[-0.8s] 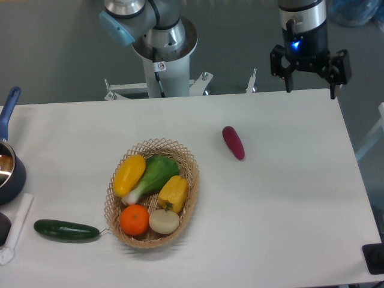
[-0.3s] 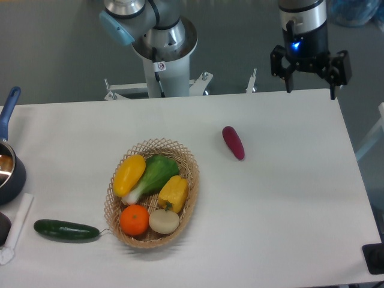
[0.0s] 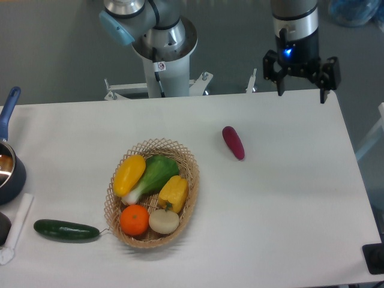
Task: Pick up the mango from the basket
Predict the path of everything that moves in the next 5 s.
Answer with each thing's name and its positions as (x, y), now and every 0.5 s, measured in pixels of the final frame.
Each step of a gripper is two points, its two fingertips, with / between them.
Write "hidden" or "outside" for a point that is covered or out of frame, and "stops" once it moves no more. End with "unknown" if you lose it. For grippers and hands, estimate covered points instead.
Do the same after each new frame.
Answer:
gripper: (328, 96)/(288, 90) (293, 110)/(254, 108) (235, 132)/(200, 129) (207, 148)/(173, 145) (179, 161)/(146, 154) (161, 173)/(129, 166) (156, 177)/(125, 170) (150, 179)/(121, 170) (148, 180)/(123, 172) stops

